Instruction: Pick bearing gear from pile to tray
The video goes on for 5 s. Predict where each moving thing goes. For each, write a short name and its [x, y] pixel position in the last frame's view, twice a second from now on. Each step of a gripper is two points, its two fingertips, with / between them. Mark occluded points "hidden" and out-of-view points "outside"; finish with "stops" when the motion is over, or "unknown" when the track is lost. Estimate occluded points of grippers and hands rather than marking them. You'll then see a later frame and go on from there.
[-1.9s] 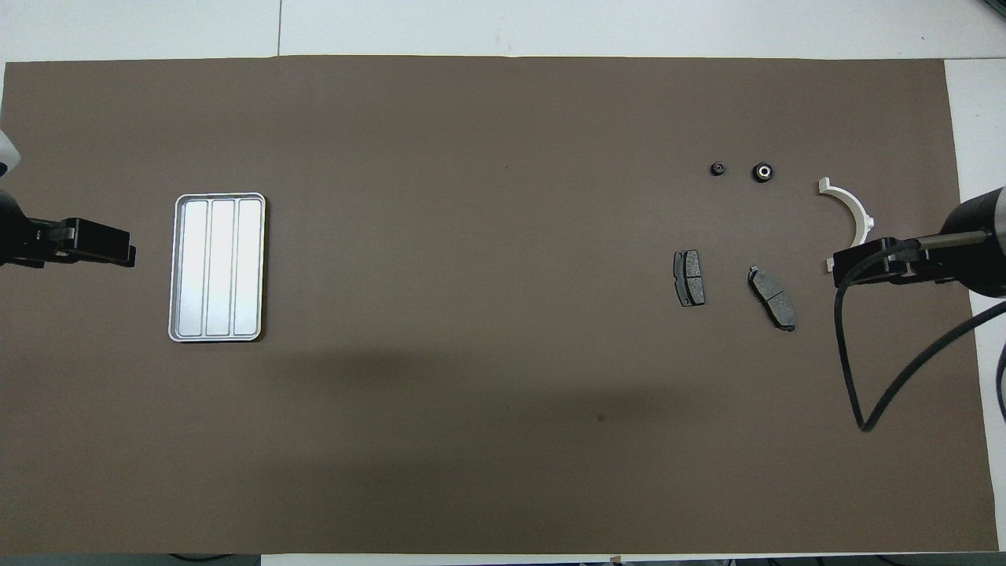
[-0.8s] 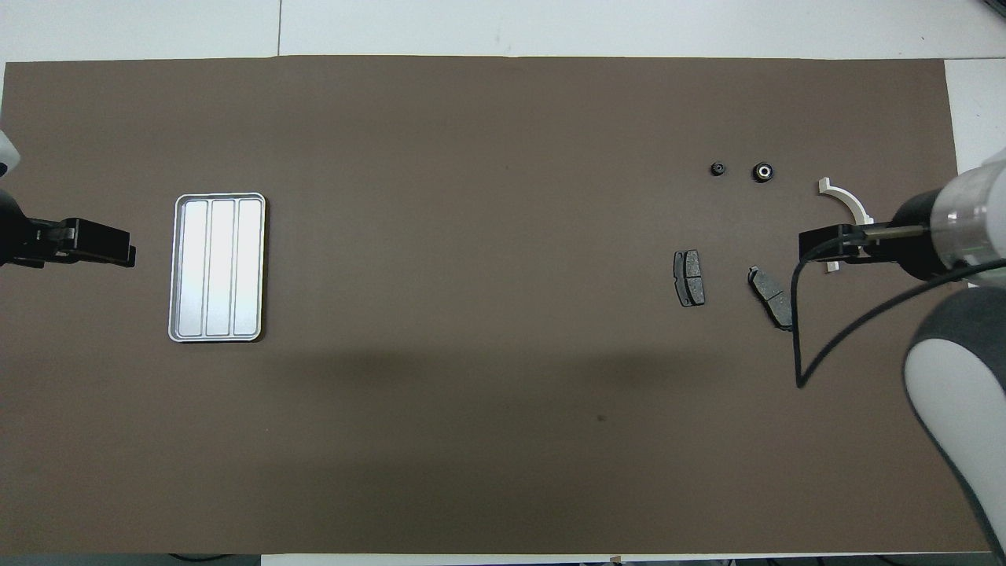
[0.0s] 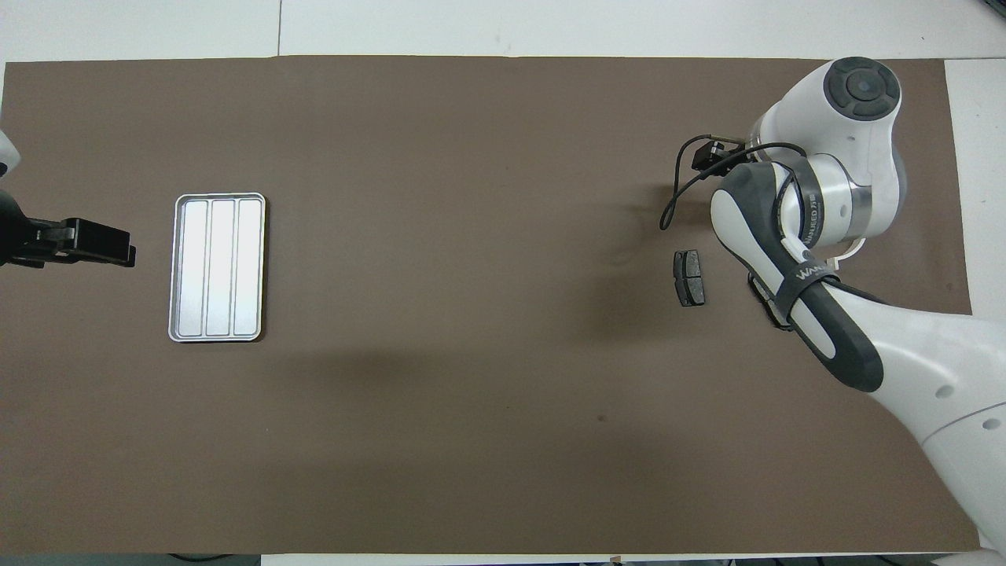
robot's left gripper: [124, 255]/[36, 257] [124, 255]/[36, 257] [124, 255]/[36, 257] [124, 255]/[36, 257] [124, 255]/[37, 256] [121, 248]/[34, 250] [111, 240]/[23, 244] [97, 239]/[10, 247] [105, 240]/[18, 247] [125, 247]/[41, 253] [141, 246]/[58, 254]
robot's right gripper: [758, 189]/[703, 175] [745, 177]/[696, 155] [738, 175]/[699, 155] [726, 171]/[711, 163] [725, 174]/[713, 168] [759, 163]/[743, 159] [636, 202]/[619, 194] [486, 259]/[474, 247] [458, 282]/[449, 272] [461, 275]/[452, 265] [491, 280]/[456, 243]

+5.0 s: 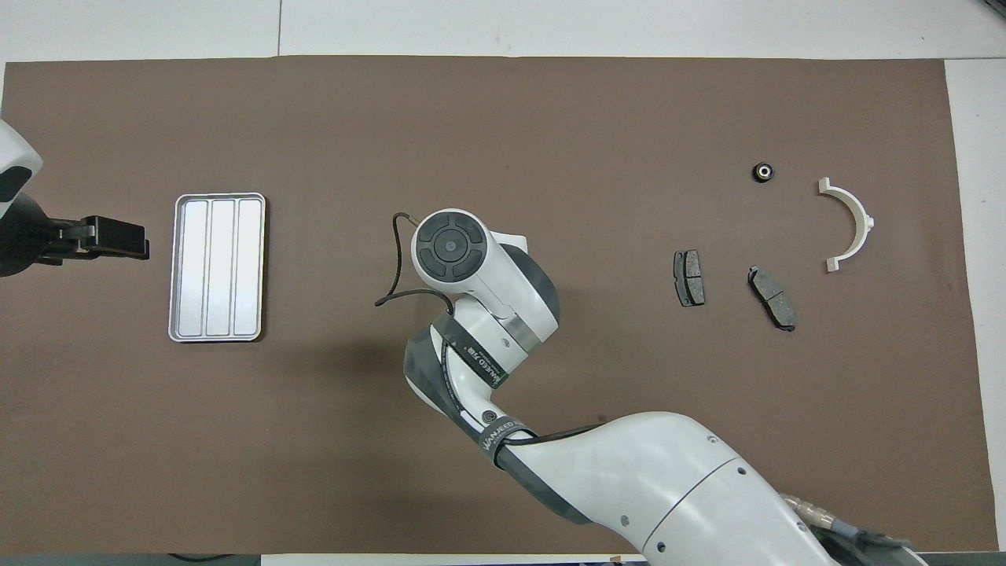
small black bearing gear: hidden [456, 274] [456, 274] hidden hidden hidden hidden hidden [215, 209] [170, 253] [181, 275]
robot's left gripper: [139, 247]/[56, 254] [333, 230]/[257, 245] [471, 225]/[412, 240] [485, 240]/[430, 254] [474, 262]/[420, 276] [473, 268]/[421, 282] [459, 270]/[436, 276] [432, 254]/[419, 258] [212, 205]/[196, 206] [159, 251]/[144, 251] [187, 277]/[173, 276]
robot's right gripper: [486, 282]/[452, 247] [662, 195]/[605, 164] [836, 157]/[773, 149] [811, 173]/[756, 167] [797, 182]/[744, 175] [779, 184]/[742, 177] [771, 181]/[752, 178] [778, 177]/[758, 174] [698, 200]/[674, 192] [492, 262]/[474, 247] [461, 268]/[447, 254]

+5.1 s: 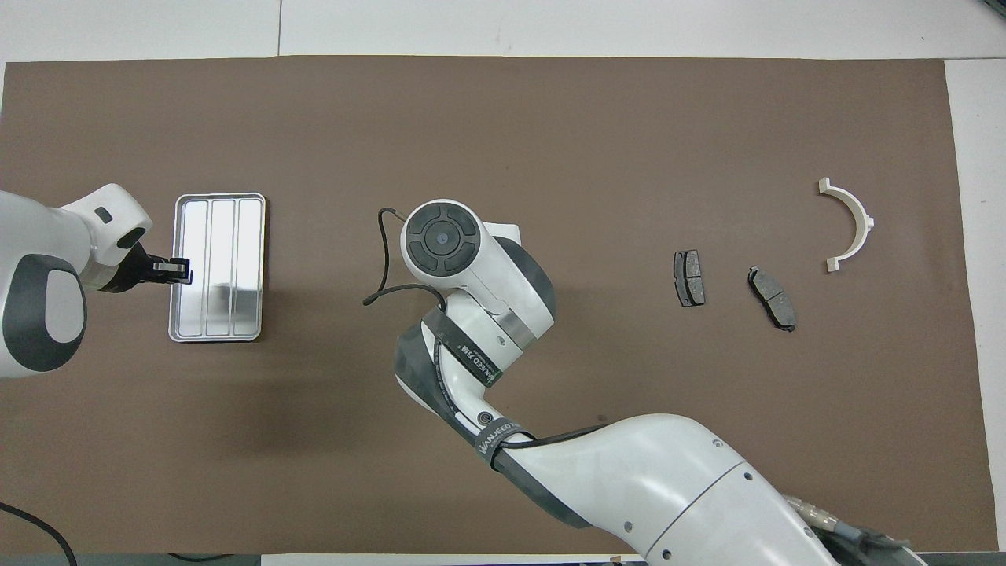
small black bearing gear: [184, 278] [211, 285] [224, 283] [225, 283] hidden [225, 283] stops
larger silver-centred bearing gear: hidden hidden [467, 255] [467, 255] [467, 255] [467, 255] hidden hidden hidden hidden [168, 207]
robot's left gripper: [191, 279]/[177, 279] [216, 279]/[203, 279] [228, 282]/[208, 282] [301, 235]/[241, 244] [448, 240]/[390, 255] [471, 231]/[417, 245] [487, 243]/[436, 257] [473, 245]/[448, 253] [412, 210]/[391, 216] [159, 173]/[134, 175] [190, 207]/[169, 207]
robot's right gripper: [463, 266]/[449, 253] [465, 266]/[450, 252] [535, 225]/[495, 180] [728, 160]/[662, 143] [819, 146]/[752, 145] [838, 149]/[771, 146] [844, 147]/[775, 145] [939, 207]/[847, 206] [922, 220]/[840, 213] [929, 230]/[847, 226] [931, 247]/[848, 243]

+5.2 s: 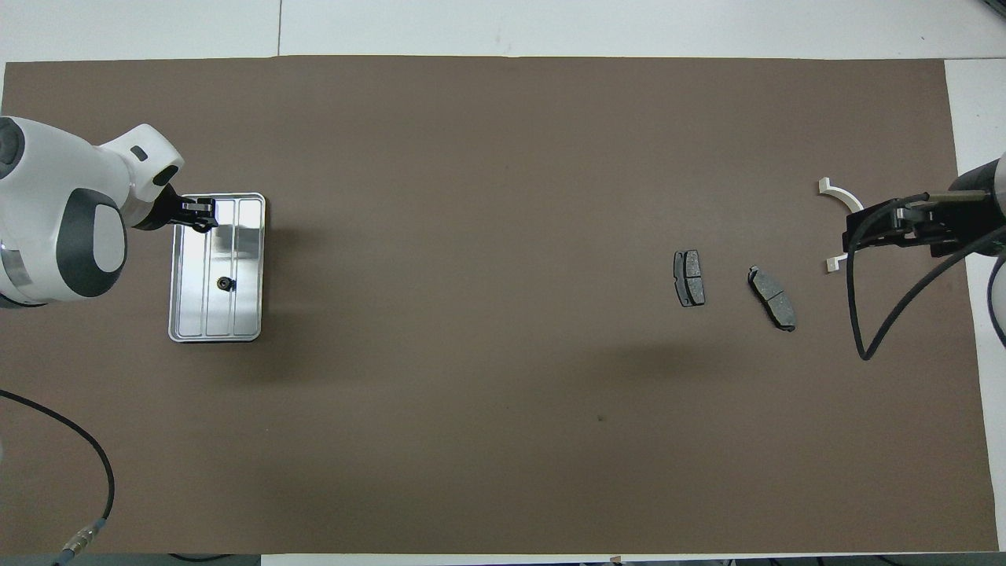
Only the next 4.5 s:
larger silver-centred bearing gear: [204, 223] [219, 232] stops
robot's left gripper: [207, 216]/[186, 217] [224, 226]/[204, 226] [224, 227]/[204, 228] [226, 230]/[207, 230] [232, 230]/[200, 231] [188, 189]/[125, 191] [112, 220]/[27, 225] [198, 250]/[114, 250] [179, 262]/[94, 266] [154, 269]/[69, 274]

